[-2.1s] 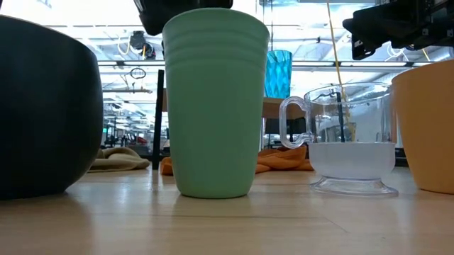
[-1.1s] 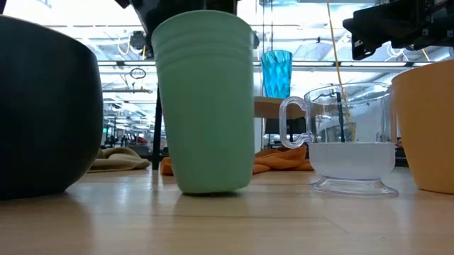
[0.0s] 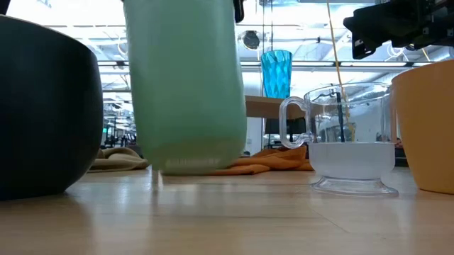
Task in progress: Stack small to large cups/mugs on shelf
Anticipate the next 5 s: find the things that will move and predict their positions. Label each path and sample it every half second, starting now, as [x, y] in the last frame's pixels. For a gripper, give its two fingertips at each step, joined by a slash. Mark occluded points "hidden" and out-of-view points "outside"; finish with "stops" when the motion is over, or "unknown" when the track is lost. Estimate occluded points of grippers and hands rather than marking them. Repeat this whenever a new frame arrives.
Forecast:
green plastic cup: [185, 72] [204, 33] [219, 2] [224, 5] [240, 9] [246, 5] hidden hidden hidden hidden [214, 22]
robot's left gripper: [205, 60]/[205, 60] outside outside outside outside outside outside outside outside [225, 8]/[225, 8] [215, 21]/[215, 21]

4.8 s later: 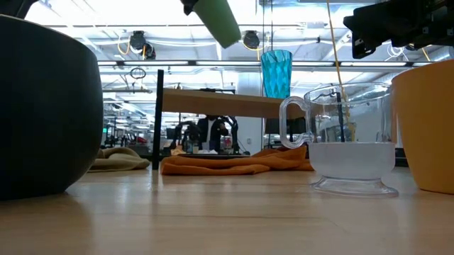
green plastic cup: [216, 18] [211, 26] [207, 35] [206, 43] [206, 51] [206, 57] [206, 54] [206, 48] [208, 32] [210, 17] [211, 10]
robot's left gripper: [217, 18]/[217, 18] [213, 29]/[213, 29] [211, 33]/[211, 33] [210, 51]/[210, 51] [213, 54]/[213, 54] [211, 55]/[211, 55] [211, 48]/[211, 48] [211, 48]/[211, 48] [213, 33]/[213, 33] [216, 7]/[216, 6] [216, 1]/[216, 1]
robot's right gripper: [352, 15]/[344, 21] [352, 15]/[344, 21] [352, 15]/[344, 21] [353, 19]/[345, 25] [353, 19]/[345, 25] [353, 19]/[345, 25] [353, 18]/[344, 24] [353, 18]/[345, 25] [332, 19]/[321, 35] [287, 9]/[282, 27] [260, 1]/[256, 23]

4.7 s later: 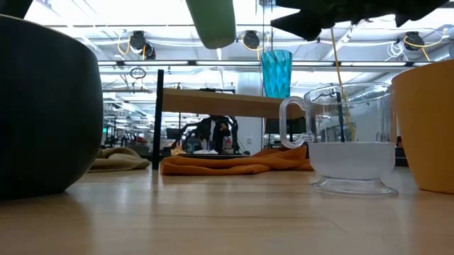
green plastic cup: [211, 11] [210, 10] [210, 9] [211, 9] [213, 9] [219, 8] stops
robot's left gripper: [216, 2]/[216, 2] [216, 1]/[216, 1] [216, 2]/[216, 2] [216, 0]/[216, 0] outside outside outside outside outside outside outside
robot's right gripper: [276, 3]/[271, 24] [248, 3]/[244, 25] outside/[240, 18] outside/[240, 23] [243, 2]/[240, 28] outside/[236, 24] outside/[213, 25] outside/[210, 25] stops

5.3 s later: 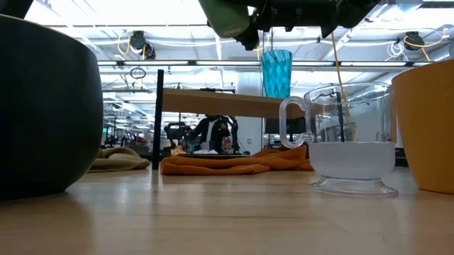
green plastic cup: [221, 5] [222, 5] [223, 5] [223, 5] [230, 3] [233, 15] [235, 29] [238, 38] [237, 54] [238, 64] [240, 68]
robot's left gripper: outside [227, 1]/outside outside outside outside [95, 3]/outside [96, 15]/[91, 0] stops
robot's right gripper: outside/[210, 21] outside/[210, 23] outside/[211, 22] outside/[212, 25] outside/[215, 16] [220, 17]/[227, 33] [222, 43]/[237, 53] [225, 50]/[242, 57] [224, 68]/[242, 74] [225, 75]/[243, 80] [228, 78]/[246, 84]

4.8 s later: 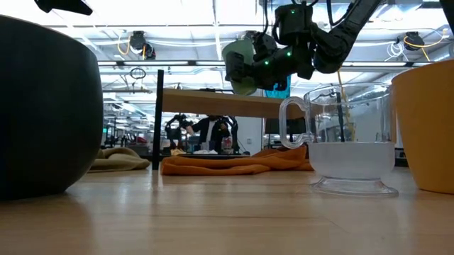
green plastic cup: [240, 67] [240, 69] [240, 71] [240, 73] [241, 74] stops
robot's right gripper: [228, 78]/[246, 84] [228, 78]/[246, 84] [226, 85]/[245, 89] [230, 91]/[248, 94] [232, 91]/[251, 95] [230, 90]/[249, 94] [229, 89]/[249, 94] [228, 88]/[249, 93] stops

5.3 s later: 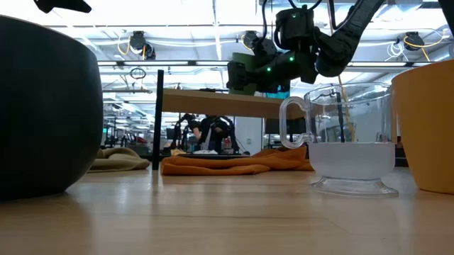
robot's right gripper: [229, 85]/[250, 88] [229, 85]/[249, 88] [230, 80]/[250, 83] [231, 83]/[251, 85] [234, 83]/[252, 88] [235, 87]/[254, 91] [237, 87]/[256, 91] [238, 86]/[257, 90] [236, 84]/[254, 89] stops

